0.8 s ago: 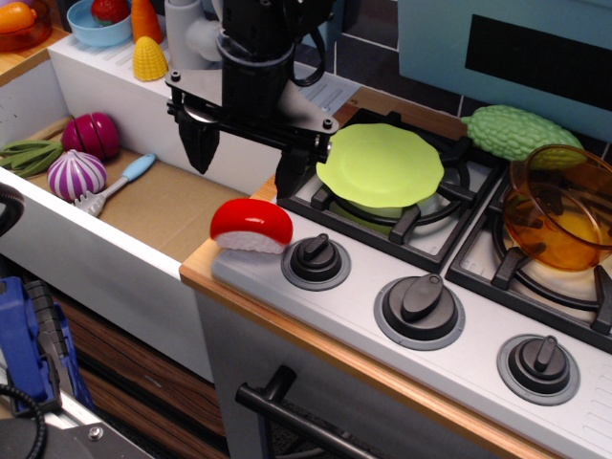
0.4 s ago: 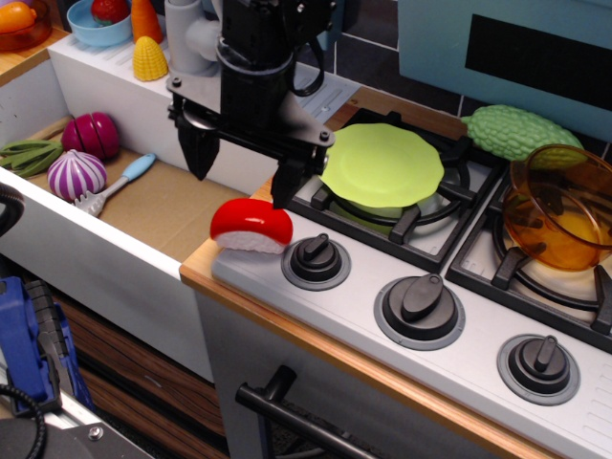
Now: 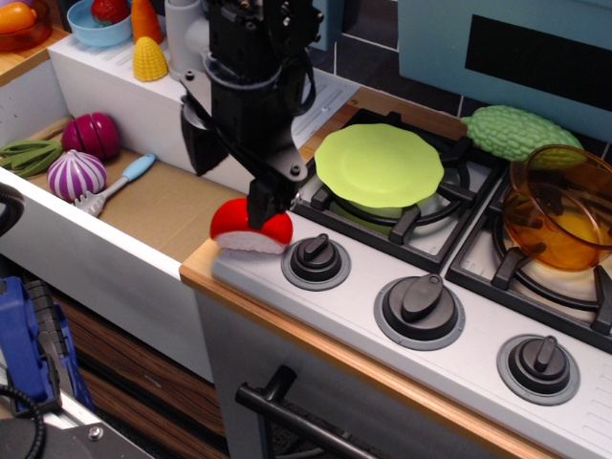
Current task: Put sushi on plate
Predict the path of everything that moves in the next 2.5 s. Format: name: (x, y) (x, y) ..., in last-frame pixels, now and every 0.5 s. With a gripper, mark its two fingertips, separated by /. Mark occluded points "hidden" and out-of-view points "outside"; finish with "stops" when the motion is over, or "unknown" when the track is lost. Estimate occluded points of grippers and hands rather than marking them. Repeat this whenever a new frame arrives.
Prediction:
red and white toy sushi: (251, 227) (251, 227) (251, 227) (245, 227) (261, 157) (333, 119)
black robot gripper: (200, 175)/(255, 229) (220, 187)/(258, 242) (229, 196)/(261, 251) (241, 210)/(271, 253) (264, 146)/(291, 186) (336, 109)/(360, 147)

